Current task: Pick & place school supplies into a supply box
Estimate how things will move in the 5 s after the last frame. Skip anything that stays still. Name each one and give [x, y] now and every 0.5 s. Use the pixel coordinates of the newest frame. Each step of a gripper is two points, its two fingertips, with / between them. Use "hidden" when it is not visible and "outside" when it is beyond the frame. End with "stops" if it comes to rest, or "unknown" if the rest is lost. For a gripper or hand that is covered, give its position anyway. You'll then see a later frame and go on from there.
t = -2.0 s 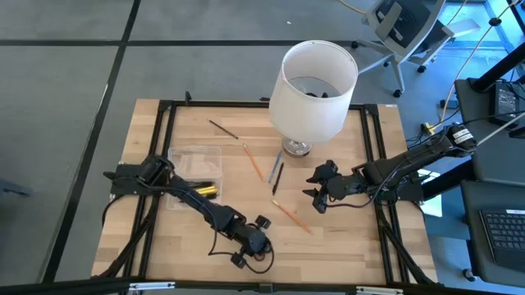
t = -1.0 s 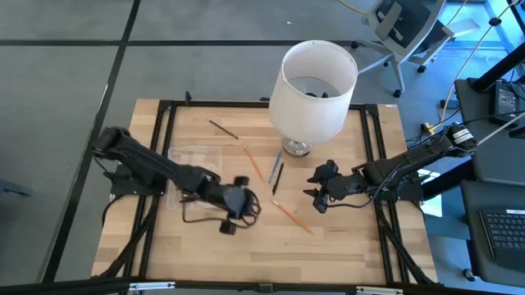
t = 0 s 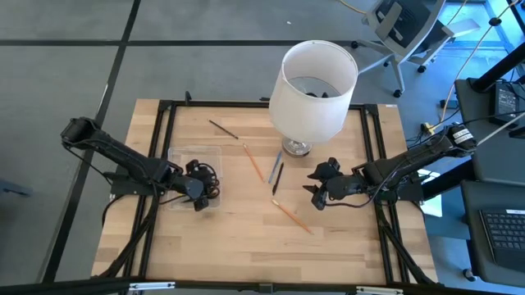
robot's left gripper: [213, 185]/[214, 189] [213, 184]/[214, 188] [211, 187]/[212, 191] [210, 191]/[211, 198] [232, 192]/[232, 199] [244, 181]/[244, 189] [244, 175]/[245, 182] stops
robot's right gripper: [303, 187]/[308, 177] [303, 186]/[308, 177] [303, 186]/[308, 177] [303, 186]/[308, 177] [301, 187]/[306, 178] [290, 200]/[293, 190] [280, 213]/[284, 202] [275, 209]/[279, 199] [275, 207]/[279, 198] [277, 205]/[279, 200] [279, 203]/[279, 202]

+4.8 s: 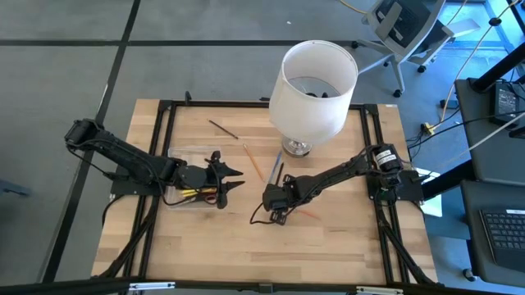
orange pencil: [296, 210] [294, 210] hidden hidden hidden hidden hidden [231, 173] [220, 179] [202, 189] [199, 192]
robot's left gripper: [244, 174]/[245, 181] [244, 175]/[245, 182] [243, 179]/[243, 186] [247, 178]/[247, 186] [249, 180]/[248, 189] [246, 185]/[244, 195] [242, 185]/[241, 189] [243, 181]/[243, 182] [239, 178]/[239, 179] [198, 195]/[199, 195] [191, 195]/[191, 196]
robot's right gripper: [278, 204]/[279, 201] [277, 207]/[277, 205] [257, 199]/[257, 197] [221, 183]/[221, 180] [210, 181]/[210, 178] [212, 182]/[211, 178] [214, 183]/[214, 179] [223, 187]/[222, 179] [264, 184]/[264, 173] [270, 189]/[270, 178] [266, 188]/[266, 178]

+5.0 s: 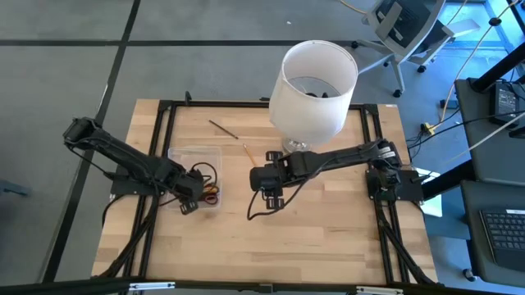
orange pencil: [254, 163] [254, 163] [254, 163] [254, 163] [254, 163] [254, 163] [254, 163] [254, 163] [249, 164] [235, 166] [224, 167]
blue pen: hidden hidden hidden hidden hidden [275, 166] [275, 166] [270, 167] [256, 168] [245, 169] [243, 170]
robot's left gripper: [191, 195]/[191, 196] [190, 194]/[191, 195] [189, 198]/[190, 201] [198, 199]/[199, 203] [215, 199]/[215, 203] [214, 200]/[214, 203] [214, 200]/[214, 204] [214, 200]/[214, 204] [215, 198]/[215, 202] [215, 198]/[215, 202] [229, 196]/[230, 200]
robot's right gripper: [266, 188]/[266, 178] [266, 189]/[266, 179] [266, 189]/[266, 179] [271, 185]/[276, 178] [276, 186]/[283, 181] [271, 186]/[278, 181] [272, 186]/[279, 182] [273, 189]/[280, 185] [277, 193]/[280, 190] [279, 194]/[281, 192] [274, 194]/[275, 192]

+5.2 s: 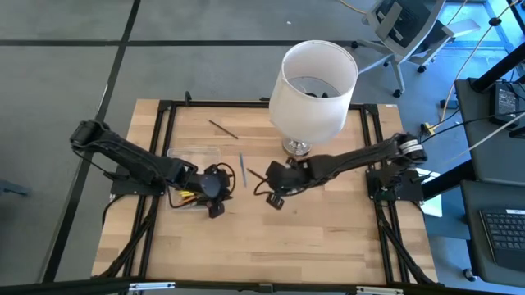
black pen: [261, 177] [248, 175] [253, 168] [255, 165] [254, 165] [254, 168] [254, 172] [254, 173] [256, 175] [256, 176] [246, 182]
robot's left gripper: [231, 194]/[232, 198] [251, 192]/[250, 196] [253, 183]/[253, 187] [253, 182]/[253, 188] [253, 189]/[251, 201] [254, 167]/[254, 178] [252, 164]/[251, 172] [250, 164]/[250, 168] [250, 167]/[250, 169] [253, 170]/[253, 171] [252, 177]/[253, 179]
robot's right gripper: [271, 187]/[272, 184] [257, 186]/[258, 184] [262, 180]/[263, 178] [263, 176]/[264, 173] [263, 176]/[264, 173] [262, 176]/[263, 173] [259, 183]/[260, 180] [260, 183]/[260, 180] [260, 183]/[260, 180] [271, 190]/[274, 180] [288, 191]/[292, 182]

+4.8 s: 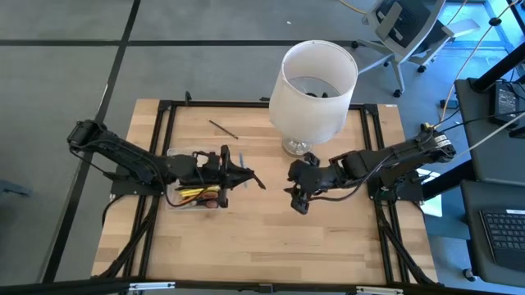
black pen: [255, 177] [228, 193] [199, 195] [191, 195] [189, 198] stops
robot's left gripper: [254, 173]/[254, 174] [234, 190]/[234, 191] [205, 188]/[206, 188] [199, 189]/[199, 191] [197, 193]/[198, 194] [197, 193]/[198, 195] [194, 194]/[195, 198] [202, 181]/[203, 185] stops
robot's right gripper: [285, 191]/[288, 182] [288, 190]/[292, 180] [287, 188]/[290, 179] [282, 192]/[286, 182] [282, 192]/[286, 183] [282, 192]/[286, 183] [280, 191]/[284, 182] [269, 184]/[273, 176] [249, 183]/[254, 175] [244, 179]/[250, 173] [243, 176]/[249, 170]

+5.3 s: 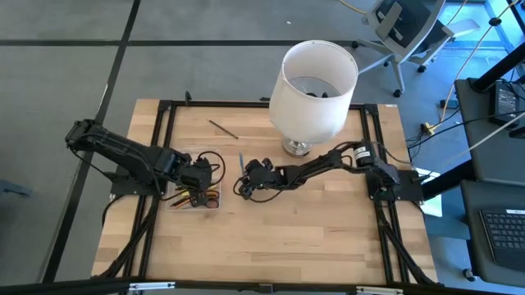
blue pen: [243, 170] [240, 170] [240, 178] [240, 187] hidden hidden hidden hidden hidden hidden hidden
robot's left gripper: [201, 182]/[203, 187] [201, 183]/[203, 187] [201, 183]/[203, 187] [201, 182]/[203, 186] [212, 183]/[213, 188] [233, 192]/[233, 196] [232, 200]/[232, 205] [234, 202]/[234, 208] [235, 201]/[235, 211] [236, 203]/[235, 211] [237, 207]/[236, 212]
robot's right gripper: [240, 178]/[245, 172] [242, 182]/[246, 177] [245, 184]/[246, 183] [247, 198]/[248, 197] [256, 208]/[256, 207] [258, 215]/[259, 213] [260, 219]/[261, 218] stops

